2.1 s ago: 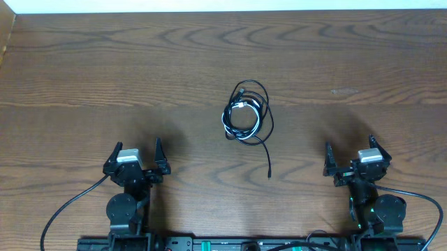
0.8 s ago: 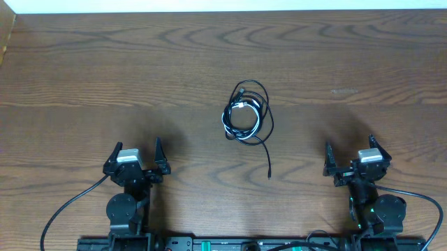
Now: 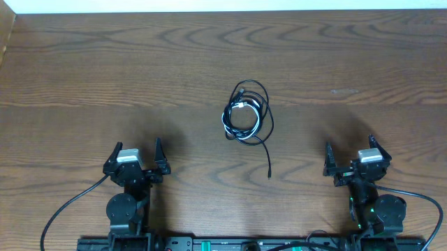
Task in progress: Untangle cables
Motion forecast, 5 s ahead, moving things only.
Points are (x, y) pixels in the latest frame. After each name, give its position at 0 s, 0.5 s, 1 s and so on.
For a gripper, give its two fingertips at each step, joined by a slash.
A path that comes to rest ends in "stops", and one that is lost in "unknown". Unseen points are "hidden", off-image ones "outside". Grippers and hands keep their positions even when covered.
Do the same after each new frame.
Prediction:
robot's left gripper: (122, 144)/(158, 140) (122, 144)/(158, 140) (122, 144)/(158, 141) (122, 141)/(158, 138) (122, 123)/(160, 122) (127, 108)/(165, 110) (127, 97)/(166, 100) (130, 90)/(168, 93) (129, 88)/(168, 90) (141, 87)/(177, 89) (176, 74)/(209, 78)
robot's right gripper: (327, 143)/(367, 136) (327, 143)/(367, 136) (327, 143)/(367, 136) (327, 143)/(367, 136) (327, 143)/(367, 136) (327, 143)/(367, 136) (327, 143)/(367, 136) (326, 143)/(365, 136) (331, 122)/(374, 113) (321, 80)/(360, 68) (308, 69)/(340, 60)

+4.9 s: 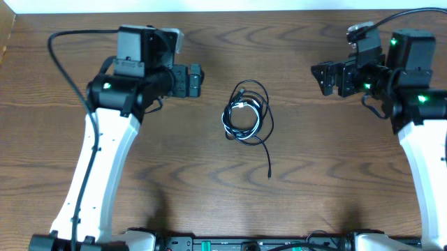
black cable: (249, 117) (249, 117) (249, 117) (249, 117) (249, 117) (250, 118) (252, 120) (250, 105) (242, 85) (255, 78) (241, 76)
white cable: (242, 119) (242, 119) (242, 119) (242, 119) (242, 119) (243, 120) (245, 121) (244, 112) (237, 96) (255, 91) (241, 88)
robot's left gripper: (169, 71)/(204, 76) (185, 76)/(217, 79) (210, 91)/(230, 92) (216, 107)/(226, 106) (220, 110)/(230, 109) (227, 113)/(233, 113) (231, 114)/(232, 114) (241, 74)/(242, 74) (254, 22)/(255, 22) outside outside
robot's right gripper: (312, 68)/(345, 58) (301, 73)/(330, 65) (300, 73)/(328, 65) (300, 74)/(328, 66) (300, 75)/(328, 68) (300, 75)/(328, 68) (300, 76)/(327, 69) (294, 74)/(318, 68) (289, 75)/(313, 69) (282, 75)/(306, 69) (258, 74)/(278, 71)

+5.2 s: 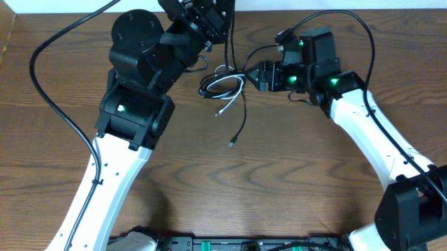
black cable: (229, 77) (236, 77) (246, 68) (260, 91) (274, 135) (271, 138) (271, 139) (271, 139) (278, 140) (269, 123) (256, 104)
white cable: (226, 86) (235, 92) (250, 88) (268, 90) (284, 93) (279, 96) (277, 97) (277, 97) (277, 97) (282, 99) (287, 103)
robot's left gripper: outside outside outside outside (136, 4)/(137, 3) (219, 58)/(238, 60) (247, 87)/(263, 93) (263, 92)/(278, 100) (264, 94)/(265, 95) (242, 71)/(243, 71) (187, 47)/(188, 47)
robot's right gripper: (246, 73)/(266, 73) (236, 65)/(255, 72) (249, 84)/(257, 88) (291, 91)/(295, 93) (291, 94)/(291, 94) (284, 97)/(284, 97) (283, 98)/(283, 98) (283, 98)/(283, 98) (284, 98)/(284, 98) (288, 100)/(290, 100) (306, 102)/(306, 102)

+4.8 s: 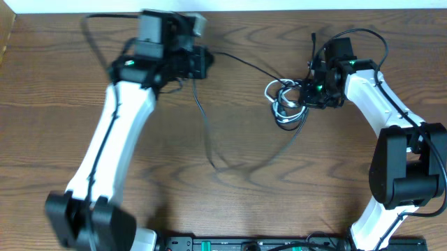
black cable: (262, 109) (248, 97) (236, 94) (243, 100) (247, 105) (250, 108) (228, 100) (228, 100) (228, 100) (228, 100) (222, 88)
white cable: (286, 101) (288, 105) (285, 100) (281, 105) (279, 109) (278, 114) (247, 108) (242, 107) (242, 107) (242, 107) (249, 105)
robot's left gripper: (206, 55)/(207, 55) (155, 46)/(156, 45) (120, 57)/(121, 57) (177, 54)/(178, 54) (191, 66)/(193, 65) (192, 62)/(193, 62) (186, 44)/(188, 44) (187, 37)/(188, 37) (186, 37)/(188, 37) (186, 37)/(188, 37) (166, 7)/(167, 7)
robot's right gripper: (303, 102)/(303, 102) (305, 106)/(306, 106) (298, 104)/(323, 111) (292, 91)/(306, 92) (297, 91)/(309, 93) (283, 97)/(296, 95) (287, 93)/(299, 92) (275, 89)/(286, 86) (252, 96)/(264, 96) (249, 95)/(258, 95) (269, 99)/(269, 99)

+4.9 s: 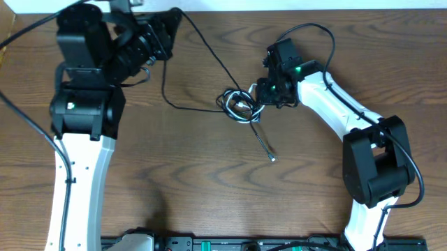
black cable: (222, 92) (221, 71) (233, 85) (240, 120) (241, 130) stops
white cable: (245, 105) (264, 102) (274, 109) (267, 133) (262, 138) (258, 139) stops
robot's left gripper: (174, 11)/(175, 11) outside (128, 35)/(129, 34) (178, 61)/(180, 60) (170, 66)/(193, 59) (209, 86)/(230, 88) (252, 113)/(266, 118) (271, 133)/(281, 137) (270, 139)/(280, 142) (272, 142)/(280, 145) (272, 143)/(279, 145)
robot's right gripper: (263, 98)/(263, 98) (302, 102)/(302, 102) (322, 104)/(322, 104) (315, 102)/(315, 102) (303, 98)/(324, 101) (303, 86)/(329, 90) (317, 85)/(344, 92) stops

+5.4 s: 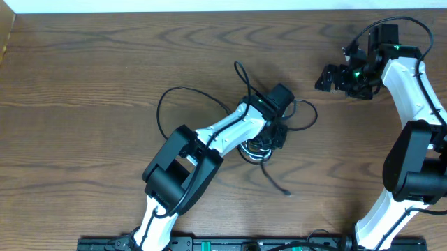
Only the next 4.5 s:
black cable: (239, 132) (235, 111) (230, 89) (230, 81) (230, 80) (229, 79) (230, 79) (227, 80) (226, 81) (242, 71)
white cable: (256, 137) (247, 110) (238, 84) (235, 73) (235, 71) (234, 67) (233, 66) (229, 70) (228, 73) (244, 64)
robot's left gripper: (273, 144)/(276, 145) (271, 119)/(272, 119) (244, 58)/(244, 57) (245, 60)/(246, 59) (246, 60)/(247, 59) (247, 61)/(247, 60) (246, 61)/(247, 61) (243, 64)/(244, 63) (242, 63)/(243, 63) (253, 40)/(253, 40)
robot's right gripper: (317, 85)/(345, 92) (307, 80)/(331, 86) (280, 56)/(289, 57) (248, 61)/(255, 58) (249, 51)/(256, 52) (249, 52)/(254, 53) (252, 51)/(256, 53) (242, 56)/(246, 57) (242, 56)/(242, 56) (252, 59)/(252, 59)

